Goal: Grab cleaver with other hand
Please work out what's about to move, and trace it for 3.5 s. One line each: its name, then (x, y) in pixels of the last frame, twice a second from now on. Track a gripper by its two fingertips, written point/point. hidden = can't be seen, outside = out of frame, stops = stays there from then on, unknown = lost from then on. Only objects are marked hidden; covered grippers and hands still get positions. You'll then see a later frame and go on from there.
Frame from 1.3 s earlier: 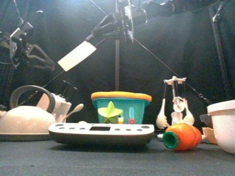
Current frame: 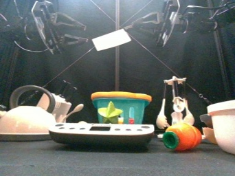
toy cleaver with white blade and black handle: (113, 39) (109, 41) (106, 42) (100, 46) (98, 49) (98, 52) (99, 57) (99, 59)
robot's left gripper: (86, 41)/(83, 24) (93, 47)/(92, 32) (93, 44)/(93, 38) (87, 44)/(86, 40) (86, 46)/(85, 41) (87, 50)/(86, 46) (87, 54)/(85, 49) (87, 62)/(85, 58)
robot's right gripper: (138, 19)/(136, 25) (133, 19)/(132, 26) (129, 18)/(128, 25) (129, 33)/(129, 40) (129, 31)/(130, 47) (123, 40)/(125, 54) (124, 43)/(125, 51) (125, 45)/(125, 51)

